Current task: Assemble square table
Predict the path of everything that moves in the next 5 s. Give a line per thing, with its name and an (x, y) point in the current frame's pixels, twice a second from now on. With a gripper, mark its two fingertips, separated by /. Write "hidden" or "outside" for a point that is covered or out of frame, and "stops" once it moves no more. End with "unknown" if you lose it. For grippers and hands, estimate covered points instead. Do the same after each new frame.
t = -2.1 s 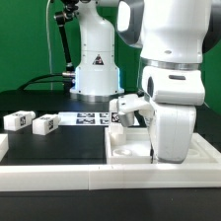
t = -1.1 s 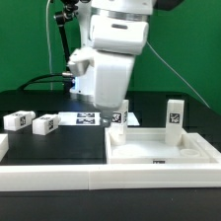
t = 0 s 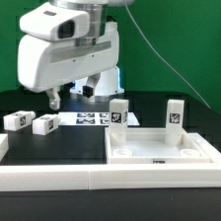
gripper: (61, 107)/(85, 97) (52, 107)/(85, 100) (49, 104)/(84, 101) (44, 105)/(77, 102) (33, 106)/(65, 103) (32, 107)/(63, 107) (23, 109)/(51, 111) (22, 113)/(50, 114) (29, 114)/(57, 116) (29, 121)/(57, 122) (31, 127)/(58, 128)

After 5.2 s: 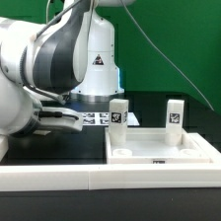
white table leg: (46, 124) (49, 117) (52, 110) (51, 110) (57, 110) (62, 110) (67, 114) (79, 115) (100, 114) (111, 112) (129, 112)
gripper: (33, 127)/(56, 128) (39, 128)/(52, 128) (46, 115)/(59, 115) (43, 113)/(57, 114) (51, 105)/(66, 105) (50, 110)/(65, 111) (55, 107)/(72, 108) (60, 108)/(78, 109) (94, 101)/(113, 102) (101, 101)/(119, 102) (130, 100)/(149, 100)

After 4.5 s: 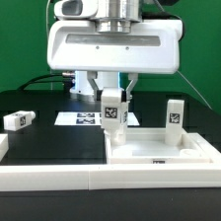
white table leg: (111, 112) (129, 112) (144, 113) (167, 115) (190, 113) (194, 115) (195, 118) (192, 124) (196, 125) (196, 128) (195, 132)
gripper: (101, 101)/(119, 102) (130, 100)/(149, 100) (134, 100)/(152, 101) (149, 103)/(168, 103) (175, 101)/(194, 101) (186, 101)/(205, 101) (187, 106)/(205, 105) (185, 111)/(203, 111) (190, 112)/(208, 112) (191, 115)/(209, 115) (188, 121)/(206, 121)

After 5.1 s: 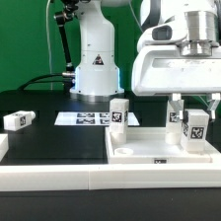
gripper: (188, 121)/(206, 121) (183, 122)/(211, 121) (177, 122)/(216, 121) (176, 115)/(215, 115) (169, 118)/(208, 117) (173, 118)/(212, 118) (178, 121)/(219, 119) (174, 121)/(215, 120) (184, 121)/(203, 120) (184, 120)/(203, 121) (187, 120)/(203, 122)

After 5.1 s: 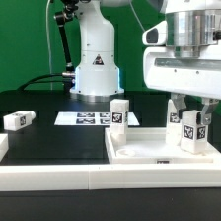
gripper: (187, 120)/(201, 123) (190, 120)/(197, 124) (191, 120)/(196, 124) (182, 119)/(207, 128) (177, 120)/(213, 126) (175, 123)/(216, 126) (174, 124)/(214, 124) (185, 124)/(203, 124) (186, 123)/(203, 125) (190, 124)/(202, 127) (192, 123)/(199, 127)

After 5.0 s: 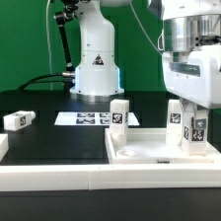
gripper: (192, 123)/(199, 127) (187, 122)/(207, 131) (181, 125)/(215, 130) (180, 126)/(219, 129) (178, 128)/(219, 128) (175, 129)/(216, 127) (184, 128)/(204, 128) (185, 128)/(204, 128) (186, 127)/(202, 129) (189, 127)/(199, 130) (193, 126)/(197, 131)

